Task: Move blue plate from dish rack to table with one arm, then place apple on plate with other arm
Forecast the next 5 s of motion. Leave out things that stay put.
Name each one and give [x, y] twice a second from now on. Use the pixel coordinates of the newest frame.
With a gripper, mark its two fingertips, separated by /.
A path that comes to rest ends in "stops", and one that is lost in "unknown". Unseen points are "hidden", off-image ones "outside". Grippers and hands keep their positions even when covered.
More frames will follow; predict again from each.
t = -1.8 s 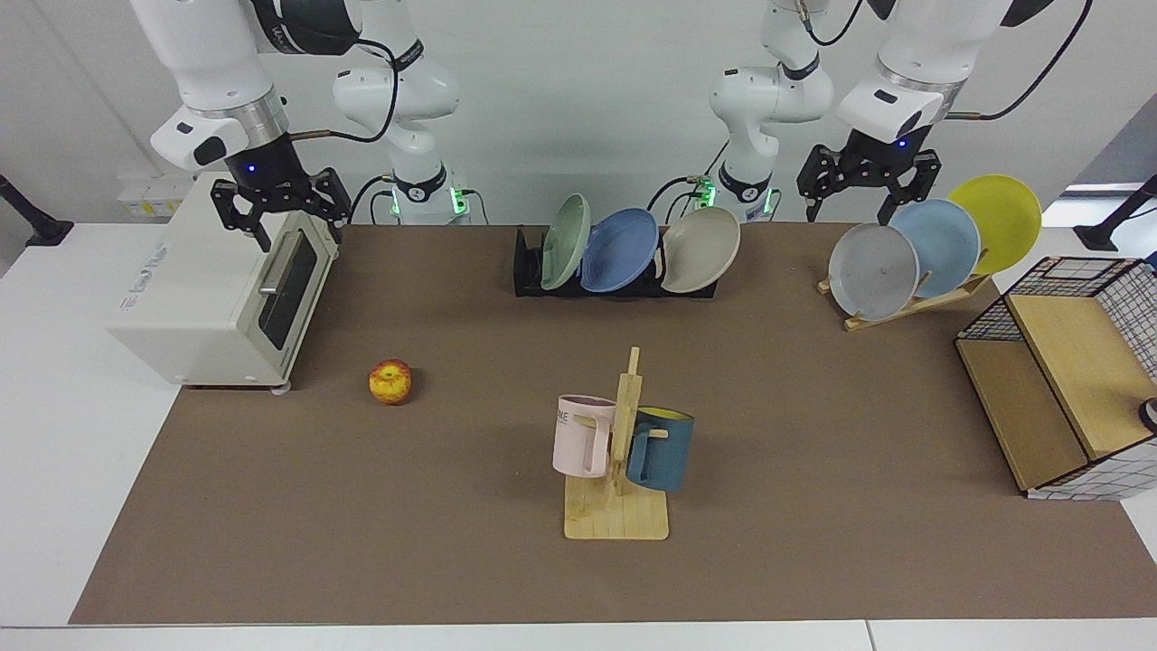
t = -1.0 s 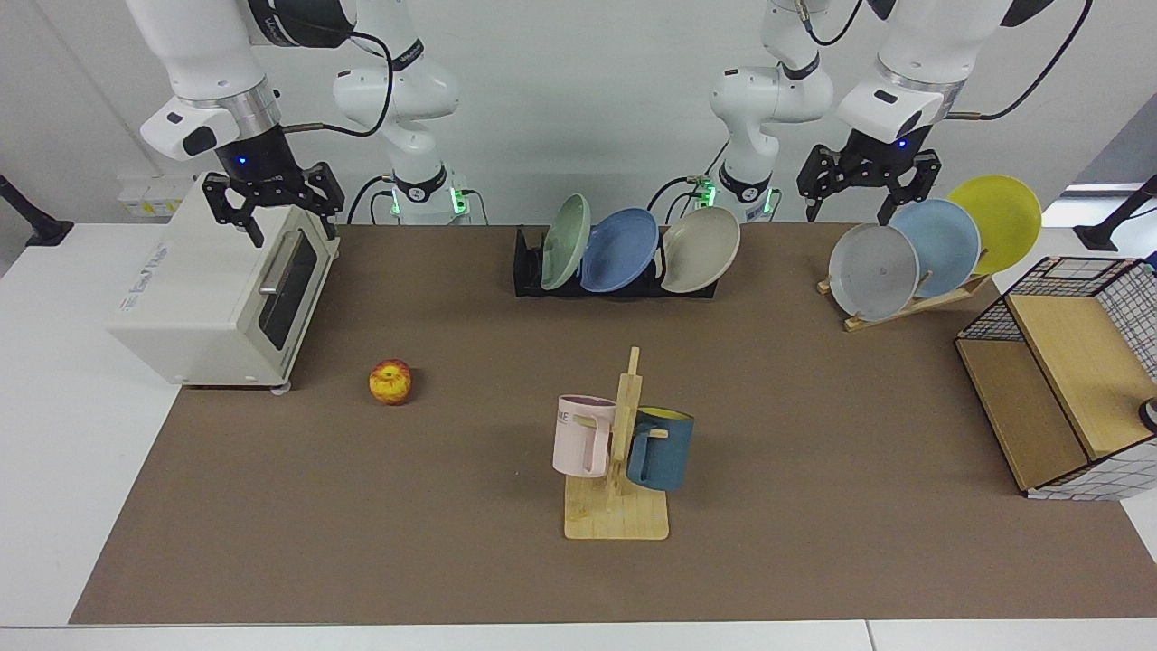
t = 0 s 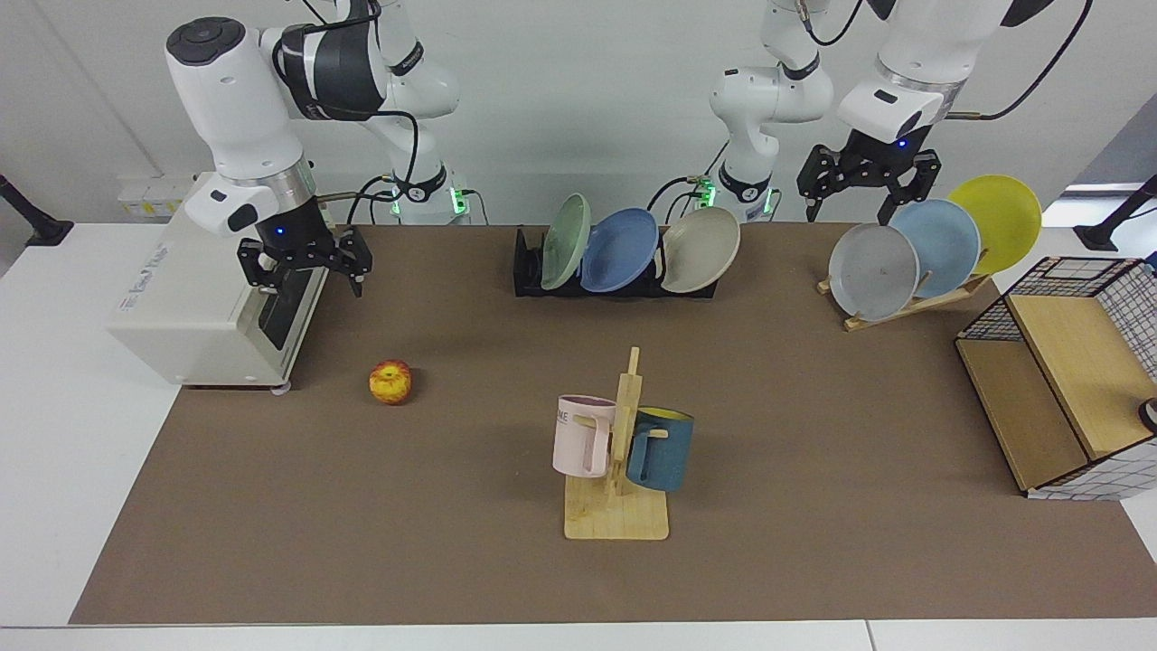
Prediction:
red-yellow apple: [390, 382] [390, 382] [390, 382] [390, 382] [390, 382] [390, 382] [389, 383] [388, 383] [394, 387] [389, 377] [368, 337]
blue plate: [618, 250] [618, 250] [618, 250] [618, 250] [618, 250] [618, 250] [616, 248] [628, 244] [659, 263] [670, 316] [658, 348]
robot's left gripper: [812, 219]/[879, 222] [812, 219]/[879, 222] [812, 219]/[879, 222] [795, 205]/[859, 209] [685, 226]/[737, 236] [633, 234]/[675, 245] [625, 237]/[652, 242] [642, 228]/[649, 229] [681, 244]/[688, 245] [701, 308]/[707, 311] [688, 344]/[693, 347]
robot's right gripper: [293, 304]/[357, 296] [289, 304]/[353, 297] [296, 306]/[359, 298] [345, 351]/[402, 342] [357, 376]/[410, 367] [361, 390]/[412, 382] [363, 391]/[413, 383] [369, 395]/[413, 388] [383, 398]/[420, 391] [373, 390]/[415, 383] [355, 350]/[398, 343]

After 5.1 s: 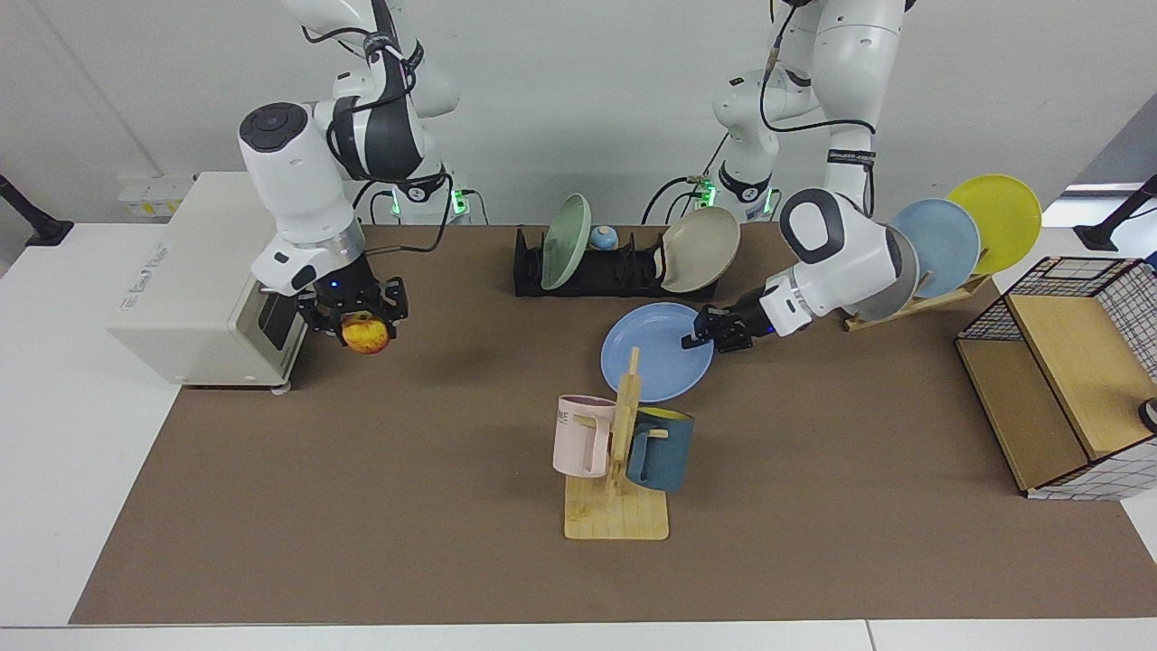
red-yellow apple: [365, 333] [356, 323] [442, 317] [545, 321] [606, 330] [606, 344] [603, 354] stops
blue plate: [656, 351] [628, 359] [608, 366] stops
robot's left gripper: [685, 346]/[689, 349] [655, 354]/[660, 357] [642, 356]/[667, 367] [678, 347]/[726, 359] [723, 288]/[782, 292] [741, 245]/[803, 245] [763, 247]/[824, 246] [778, 238]/[840, 238] [781, 240]/[845, 242] [795, 246]/[859, 247] [791, 244]/[856, 245]
robot's right gripper: [351, 345]/[395, 339] [330, 335]/[374, 328] [434, 328]/[475, 323] [526, 332]/[565, 329] [596, 341]/[631, 337] [594, 356]/[629, 352] [583, 371]/[619, 366] [587, 371]/[622, 366] [577, 371]/[626, 365] [477, 346]/[533, 345] [367, 300]/[426, 298]

